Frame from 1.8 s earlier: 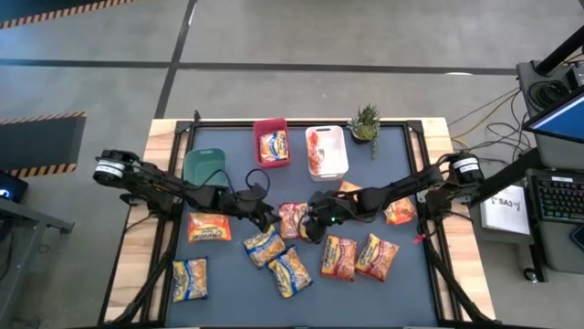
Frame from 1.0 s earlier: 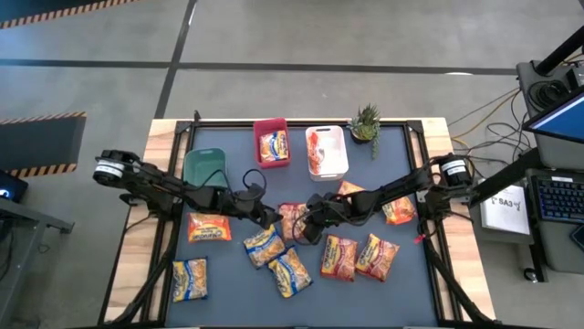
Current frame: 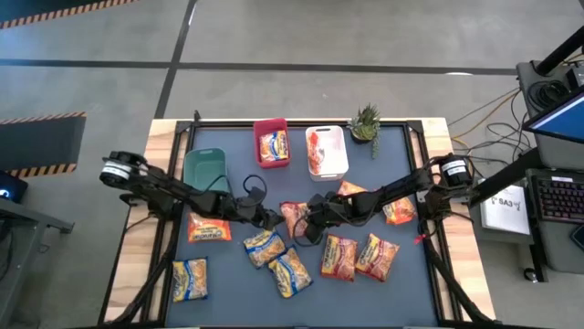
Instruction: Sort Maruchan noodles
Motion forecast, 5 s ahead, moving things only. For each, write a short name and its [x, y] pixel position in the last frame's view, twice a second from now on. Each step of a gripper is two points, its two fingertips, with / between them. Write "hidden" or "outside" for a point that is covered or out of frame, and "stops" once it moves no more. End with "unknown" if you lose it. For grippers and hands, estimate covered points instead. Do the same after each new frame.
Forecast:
red noodle packet: [295, 219] [298, 216] [299, 216] [299, 216] [299, 216] [299, 216] [299, 216] [299, 217] [296, 217] [267, 177] hidden
robot's left gripper: [277, 215]/[285, 219] [280, 216]/[287, 222] [289, 211]/[288, 228] [293, 204]/[290, 220] [298, 208]/[295, 222] [298, 209]/[296, 220] [301, 208]/[298, 222] [299, 212]/[297, 217] [293, 212]/[292, 216] [255, 171]/[257, 176] [208, 157]/[212, 159]
robot's right gripper: [309, 221]/[311, 218] [309, 220]/[311, 217] [309, 220]/[310, 217] [309, 220]/[310, 217] [308, 220]/[310, 218] [308, 220]/[310, 218] [308, 221]/[310, 218] [307, 220]/[309, 217] [304, 217]/[307, 210] [314, 196]/[317, 187] [316, 178]/[320, 170]

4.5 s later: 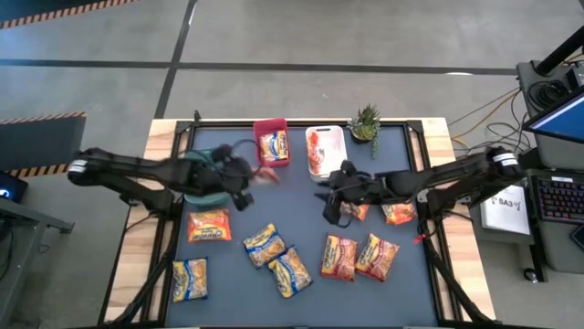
red noodle packet: [265, 175] hidden hidden hidden hidden hidden [212, 180] stops
robot's left gripper: [251, 168]/[253, 172] [207, 156]/[211, 158] [199, 159]/[203, 161] [209, 157]/[213, 160] [209, 158]/[213, 162] [207, 156]/[212, 160] [200, 146]/[206, 150] [217, 166]/[224, 170] [222, 173]/[234, 178] [220, 173]/[231, 179] [221, 173]/[229, 177]
robot's right gripper: [314, 193]/[318, 185] [316, 177]/[320, 169] stops

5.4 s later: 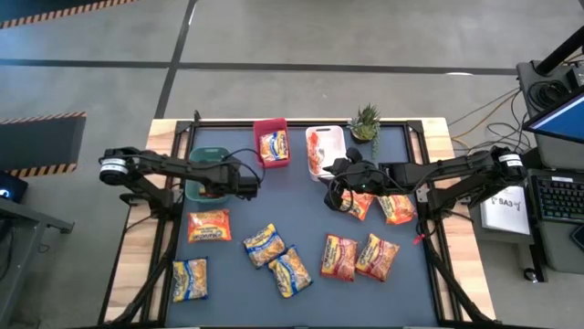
orange noodle packet: [353, 199] [353, 199] [353, 199] [353, 199] [353, 199] [353, 199] [353, 200] [352, 200] [348, 201] [324, 207] [323, 207]
robot's left gripper: [224, 176]/[224, 176] [217, 169]/[217, 169] [225, 172]/[226, 173] [220, 173]/[230, 178] [223, 176]/[226, 178] [219, 171]/[219, 171] [249, 166]/[249, 166] [264, 175]/[264, 175] [264, 173]/[264, 173] [270, 180]/[270, 180] [303, 202]/[303, 202]
robot's right gripper: [319, 178]/[322, 170] [319, 178]/[323, 170] [319, 178]/[323, 170] [319, 178]/[323, 170] [319, 178]/[323, 170] [319, 178]/[323, 170] [319, 187]/[322, 180] [342, 211]/[347, 207] [357, 206]/[357, 206] [335, 202]/[335, 202] [341, 204]/[342, 203]

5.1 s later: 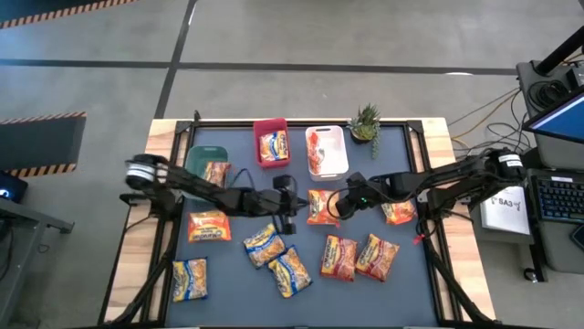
robot's right gripper: [341, 204]/[342, 203] [333, 206]/[342, 200] [331, 207]/[342, 201] [330, 206]/[340, 201] [331, 206]/[340, 201] [330, 205]/[340, 200] [330, 204]/[339, 200] [328, 205]/[337, 201] [328, 206]/[337, 202] [325, 206]/[332, 203] [326, 205]/[330, 203]

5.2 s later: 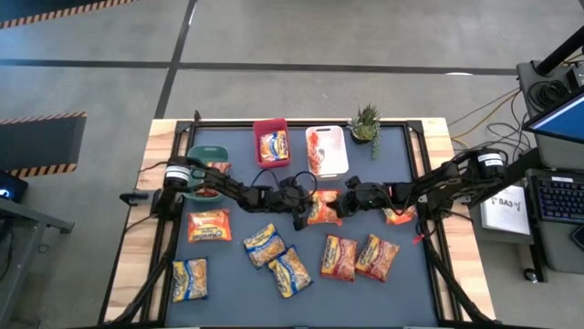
orange noodle packet: [324, 207] [322, 207] [321, 207] [321, 202] [328, 176] [339, 140] [333, 138] [327, 142] [328, 147] [329, 151] [330, 153]
robot's left gripper: [310, 204]/[310, 204] [308, 203]/[308, 203] [308, 202]/[308, 202] [297, 191]/[297, 191] [286, 177]/[286, 177] [274, 170]/[274, 170] [271, 171]/[271, 171] [272, 170]/[272, 170] [272, 169]/[272, 169] [270, 164]/[270, 164] [268, 165]/[268, 165]
robot's right gripper: [326, 205]/[329, 203] [325, 205]/[328, 203] [326, 203]/[327, 203] [326, 201]/[326, 201] [328, 178]/[328, 178] [341, 143]/[342, 143] [334, 141]/[334, 141] [318, 148]/[322, 146] [320, 151]/[326, 147] [321, 138]/[321, 138] [327, 151]/[327, 151]

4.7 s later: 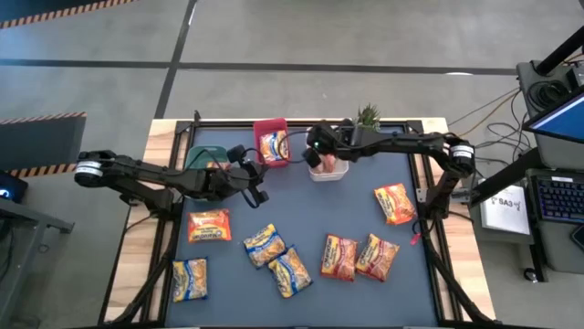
robot's left gripper: [269, 165]/[269, 165] [270, 169]/[270, 169] [274, 202]/[274, 202] [256, 245]/[256, 245] [254, 263]/[254, 263] [254, 260]/[254, 260] [251, 256]/[251, 256] stops
robot's right gripper: [321, 139]/[321, 139] [327, 152]/[327, 152] [329, 171]/[329, 171] [309, 202]/[309, 202] [292, 232]/[295, 225] [279, 239]/[286, 228] [276, 241]/[283, 230] [274, 240]/[280, 230] [268, 241]/[274, 231] stops

